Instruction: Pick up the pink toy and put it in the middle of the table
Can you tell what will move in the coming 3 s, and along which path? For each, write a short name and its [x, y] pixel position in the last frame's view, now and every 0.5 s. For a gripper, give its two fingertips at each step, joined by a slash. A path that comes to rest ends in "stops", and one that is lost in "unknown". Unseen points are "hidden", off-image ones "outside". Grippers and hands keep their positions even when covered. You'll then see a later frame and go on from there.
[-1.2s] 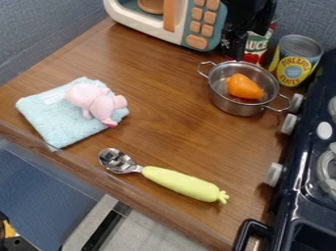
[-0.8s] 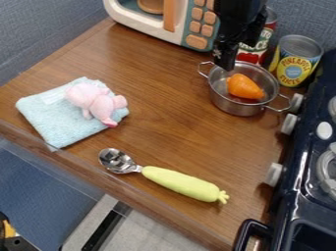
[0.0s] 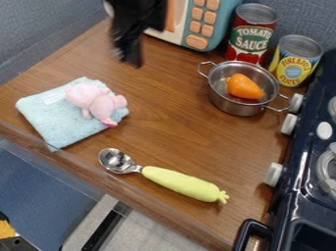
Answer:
pink plush toy: [96, 103] [96, 103] [97, 104] [99, 107] [117, 92] [161, 97] [188, 124]
light blue folded cloth: [71, 111] [71, 111] [71, 111] [75, 113] [83, 115] stops
black robot gripper: [135, 66]/[158, 30] [88, 95]/[111, 63] [83, 106]/[101, 85] [85, 107]/[96, 95] [102, 90]/[112, 79] [146, 93]/[157, 82] [177, 118]/[188, 108]

